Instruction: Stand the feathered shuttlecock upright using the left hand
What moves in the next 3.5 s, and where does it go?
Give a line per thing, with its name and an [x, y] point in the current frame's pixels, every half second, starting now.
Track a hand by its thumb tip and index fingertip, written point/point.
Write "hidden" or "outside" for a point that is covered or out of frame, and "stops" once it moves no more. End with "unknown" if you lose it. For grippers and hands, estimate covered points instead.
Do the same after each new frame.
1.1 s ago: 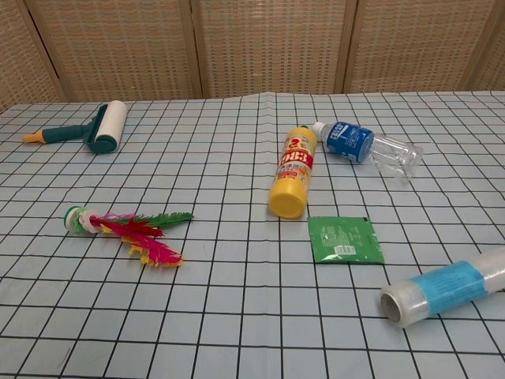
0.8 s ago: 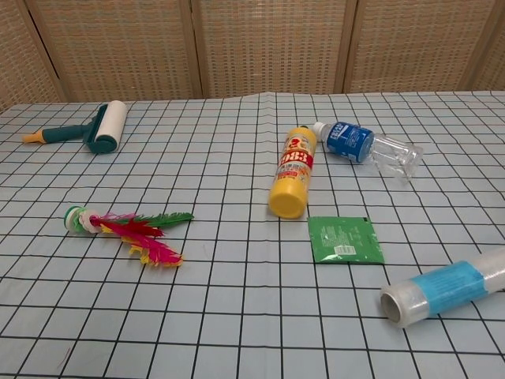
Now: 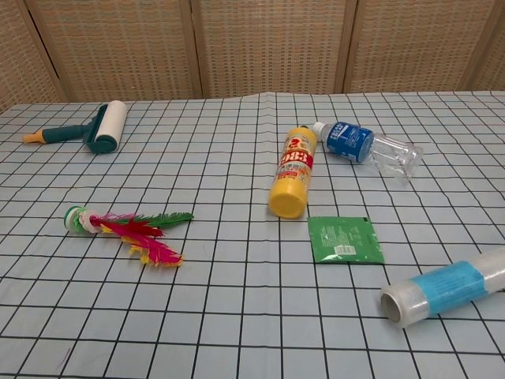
colorful feathered shuttlecock: [128, 231] [128, 231] [128, 231] [128, 231] [129, 230] [127, 202] [113, 178] [104, 174]
left robot hand: outside [62, 202]/[80, 177] [118, 221]/[128, 202] [128, 229]/[135, 216] [132, 224]/[137, 217] [120, 197]/[133, 176] [92, 191]/[109, 145] outside

